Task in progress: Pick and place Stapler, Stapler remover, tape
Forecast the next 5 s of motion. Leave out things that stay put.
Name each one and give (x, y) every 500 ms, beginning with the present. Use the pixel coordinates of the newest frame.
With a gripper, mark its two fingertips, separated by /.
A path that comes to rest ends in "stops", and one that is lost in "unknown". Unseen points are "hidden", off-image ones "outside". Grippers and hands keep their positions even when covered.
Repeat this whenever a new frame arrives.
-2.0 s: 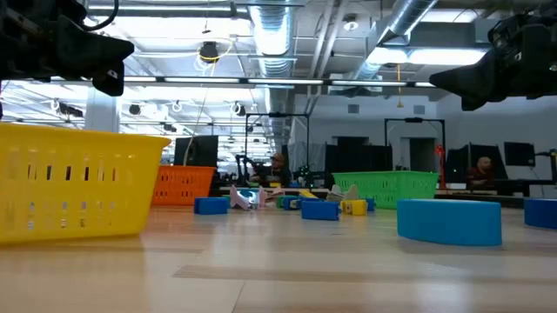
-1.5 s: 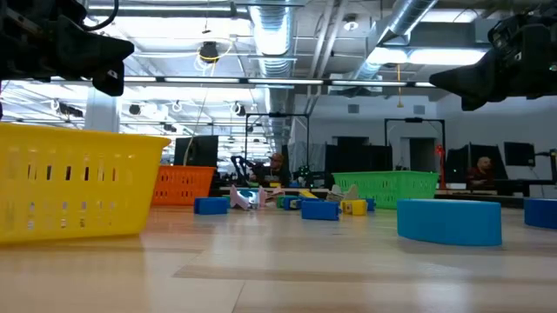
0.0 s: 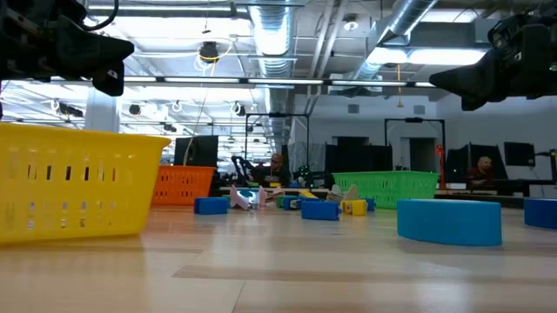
robot's right gripper: (429, 80)/(429, 80) (429, 81)/(429, 81) (429, 81)/(429, 81) (429, 81)/(429, 81) (429, 81)/(429, 81) (429, 81)/(429, 81) (429, 81)/(429, 81) (429, 80)/(429, 80) (432, 47)/(432, 47) outside outside

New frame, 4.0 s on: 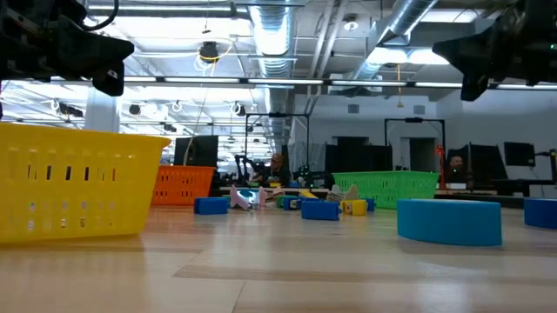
robot's right gripper: (432, 47)/(432, 47) outside outside outside outside outside (483, 49)/(483, 49) (526, 80)/(510, 89) outside/(513, 146) outside/(550, 173) outside/(551, 182)

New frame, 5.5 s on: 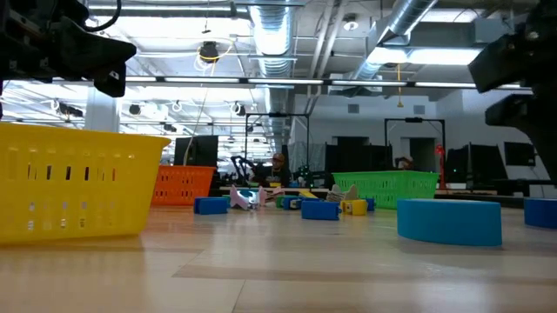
dark blue tape roll: (555, 214) (555, 214) (555, 214) (555, 212) (548, 198) (510, 163) (452, 141) (402, 123) (385, 123) hidden hidden
robot's right gripper: outside outside outside outside outside (522, 169)/(513, 170) (436, 155)/(433, 156) (397, 118)/(397, 119) (376, 122)/(376, 123) (370, 167)/(371, 167) (367, 169)/(369, 171)

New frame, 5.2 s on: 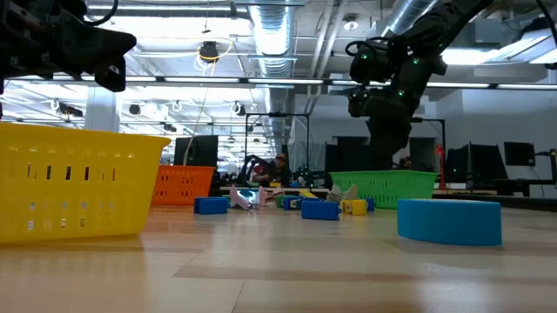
robot's right gripper: (366, 168)/(369, 171) (364, 145)/(366, 152) (384, 104)/(374, 117) (435, 74)/(404, 94) (453, 66)/(415, 89) (454, 68)/(414, 88) (421, 46)/(381, 68) (449, 80)/(390, 92) (517, 144)/(432, 148) (533, 214)/(445, 208) (526, 239)/(459, 230)

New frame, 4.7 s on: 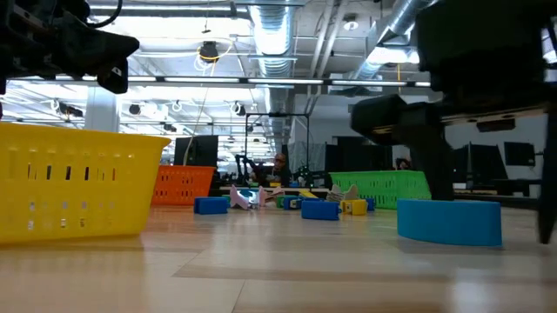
light blue tape roll: (449, 222) (449, 222) (404, 166) (360, 110) (361, 115) (374, 134) (386, 153) hidden hidden hidden hidden
robot's right gripper: (542, 244)/(451, 232) (512, 236)/(471, 230) (457, 175)/(444, 175) (377, 97)/(371, 99) (361, 115)/(359, 116) (377, 144)/(376, 145) (386, 153)/(385, 154) (387, 154)/(386, 154) (389, 151)/(386, 155) (363, 143)/(358, 148) (337, 122)/(335, 129)

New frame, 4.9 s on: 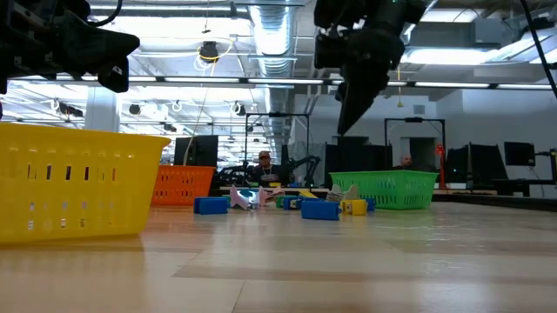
robot's right gripper: (342, 127)/(339, 134) (339, 130)/(337, 136) (342, 148)/(333, 150) (342, 187)/(335, 189) (342, 189)/(337, 190) (334, 185)/(329, 187) (334, 185)/(329, 187) (338, 199)/(333, 200) (343, 196)/(339, 197) stops

